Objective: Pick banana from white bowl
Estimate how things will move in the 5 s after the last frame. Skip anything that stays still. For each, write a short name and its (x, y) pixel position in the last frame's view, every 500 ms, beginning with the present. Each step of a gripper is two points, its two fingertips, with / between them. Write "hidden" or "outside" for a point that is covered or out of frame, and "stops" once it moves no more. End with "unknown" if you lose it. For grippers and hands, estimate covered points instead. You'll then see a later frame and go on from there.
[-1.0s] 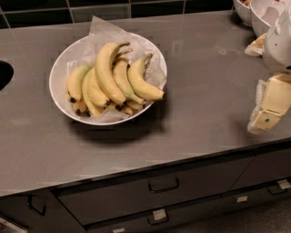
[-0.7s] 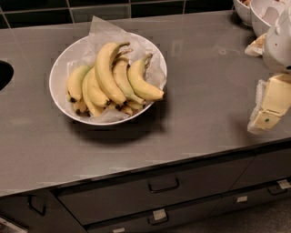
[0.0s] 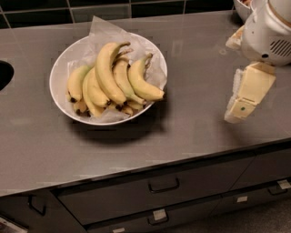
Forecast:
robot gripper with beige fingers: (231, 119)/(229, 45) (209, 116)/(209, 41) (186, 112)/(189, 38) (166, 109)/(173, 36) (151, 107)/(165, 36) (141, 107)/(156, 39) (129, 105)/(149, 43) (118, 101)/(144, 46) (105, 98)/(133, 48) (94, 95)/(124, 50) (91, 92)/(121, 53)

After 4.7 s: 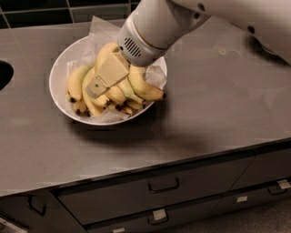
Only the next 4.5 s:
long curved yellow banana: (108, 72) (108, 72) (108, 72) (108, 72) (107, 73) (107, 73) (106, 72) (112, 67) (120, 65) (120, 66)
robot gripper with beige fingers: (91, 94)/(121, 51) (91, 92)/(121, 55) (92, 90)/(120, 58) (93, 89)/(120, 62) (95, 88)/(118, 66) (97, 88)/(116, 70) (98, 87)/(115, 72) (107, 81)/(120, 68) (119, 74)/(127, 61) (124, 72)/(129, 58)

